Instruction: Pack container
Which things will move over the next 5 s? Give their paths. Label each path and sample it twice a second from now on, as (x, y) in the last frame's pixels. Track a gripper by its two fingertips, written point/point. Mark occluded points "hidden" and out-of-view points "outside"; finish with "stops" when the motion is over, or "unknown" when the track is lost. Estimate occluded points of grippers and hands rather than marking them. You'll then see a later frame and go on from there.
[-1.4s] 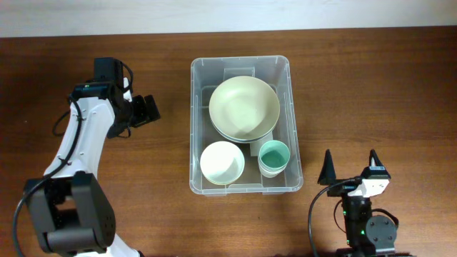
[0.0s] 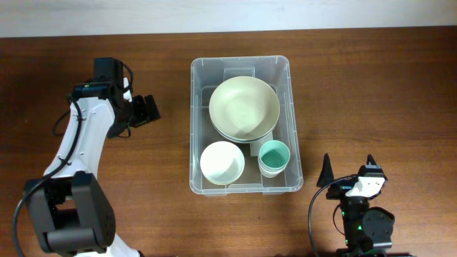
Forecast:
robot's left gripper: (123, 126)/(155, 113) (68, 130)/(119, 117) (63, 231)/(114, 218) (96, 161)/(136, 153) (104, 162)/(141, 155) (107, 164)/(145, 158) stops

